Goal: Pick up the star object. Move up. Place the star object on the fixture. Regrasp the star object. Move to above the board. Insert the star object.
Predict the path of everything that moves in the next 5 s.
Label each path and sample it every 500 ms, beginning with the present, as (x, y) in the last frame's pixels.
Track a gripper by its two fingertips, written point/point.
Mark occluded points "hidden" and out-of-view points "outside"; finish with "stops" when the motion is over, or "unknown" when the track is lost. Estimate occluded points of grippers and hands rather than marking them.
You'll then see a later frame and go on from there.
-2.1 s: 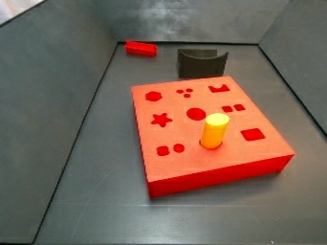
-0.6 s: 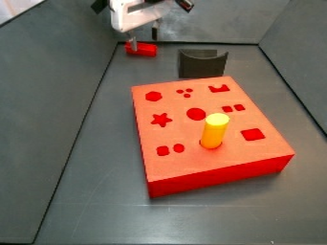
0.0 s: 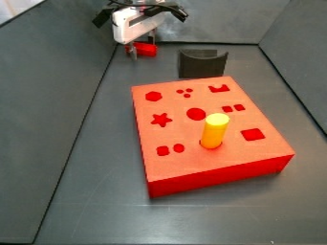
red star peg: (141, 49) (142, 50) (140, 49) (138, 47) (138, 34) (137, 17) hidden hidden hidden hidden (191, 1)
gripper: (151, 49)/(136, 59) (148, 51)/(141, 55) (146, 51)/(139, 55) (145, 50)/(138, 54) (145, 37)/(138, 41) (145, 21)/(137, 24) (143, 0)/(135, 3) outside outside outside (200, 3)/(184, 4)

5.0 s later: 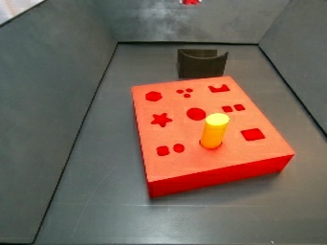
red star peg: (191, 1) (205, 2) (206, 4) (204, 27) (202, 52) stops
gripper: (200, 3)/(184, 4) (215, 6)/(199, 8) (217, 6)/(201, 7) (213, 32)/(199, 32) (211, 57)/(197, 56) (217, 60)/(191, 58) (223, 44)/(192, 43) (228, 20)/(194, 18) (235, 2)/outside (234, 3)/outside (232, 2)/outside

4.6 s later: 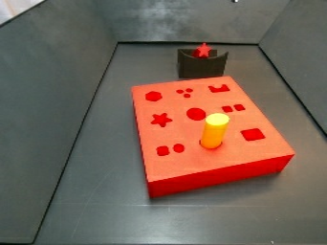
red star peg: (201, 54) (201, 54) (201, 54) (201, 54) (201, 54) (201, 54) (201, 54) (201, 54) (202, 50) (205, 38) (209, 21)
gripper: (234, 3)/outside (232, 2)/outside outside outside outside (222, 12)/(189, 11) (218, 35)/(186, 36) (215, 53)/(186, 53) (216, 55)/(187, 55) (212, 44)/(198, 44) (217, 23)/(202, 22)

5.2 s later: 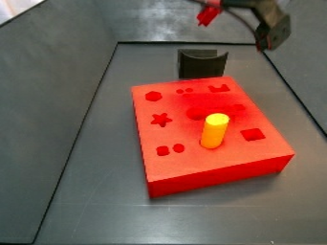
red star peg: (210, 12) hidden hidden hidden (168, 0) (160, 0) (157, 4) (159, 30) (161, 59) (161, 75) (160, 91)
gripper: (219, 12)/(203, 11) outside outside outside outside outside outside (176, 18)/(149, 12) (180, 70)/(160, 61) (178, 90)/(159, 81) (167, 96)/(147, 87)

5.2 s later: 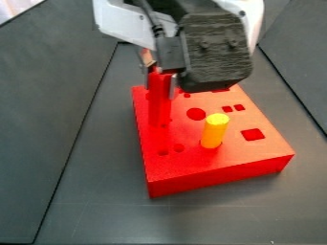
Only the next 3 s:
red star peg: (160, 98) (166, 94) (165, 96) (170, 92) (166, 94) stops
gripper: (173, 97)/(153, 89) (181, 92)/(161, 85) (178, 95)/(156, 89) (183, 89)/(162, 84) (179, 93)/(158, 87) stops

